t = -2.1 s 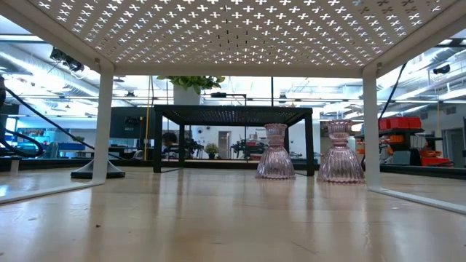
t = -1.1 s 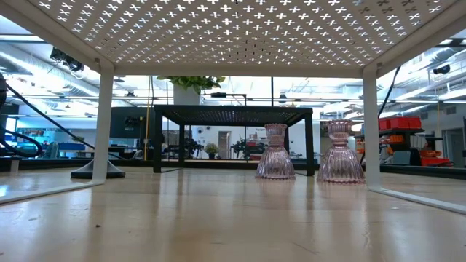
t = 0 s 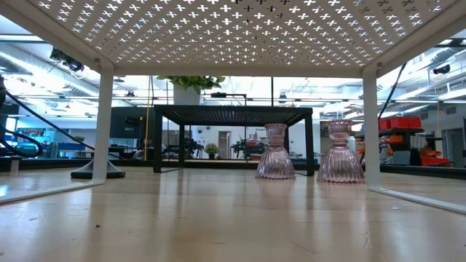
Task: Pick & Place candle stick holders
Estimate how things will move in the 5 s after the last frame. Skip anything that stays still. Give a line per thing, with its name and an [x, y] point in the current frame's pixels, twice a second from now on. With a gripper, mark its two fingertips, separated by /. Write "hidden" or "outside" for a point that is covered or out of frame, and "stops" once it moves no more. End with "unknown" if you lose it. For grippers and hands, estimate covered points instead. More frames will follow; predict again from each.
short black candlestick holder: hidden [272, 64] [283, 67] [287, 80] [281, 91] [277, 92] [275, 92] [273, 92] [273, 92] [276, 92] [277, 92]

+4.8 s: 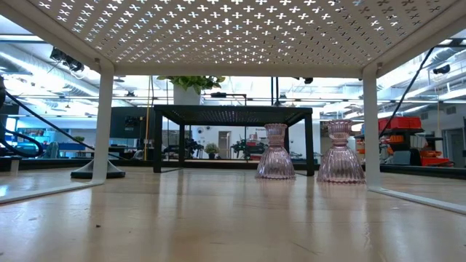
left gripper: outside outside outside outside outside outside outside outside [102, 70]/[122, 67] [112, 79]/[122, 77] [115, 79]/[122, 77]

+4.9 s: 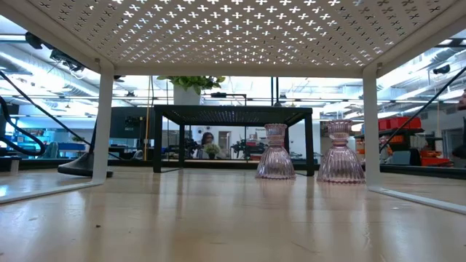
tall black candlestick holder: [92, 146] [103, 128] hidden hidden hidden hidden hidden hidden hidden hidden [250, 64]

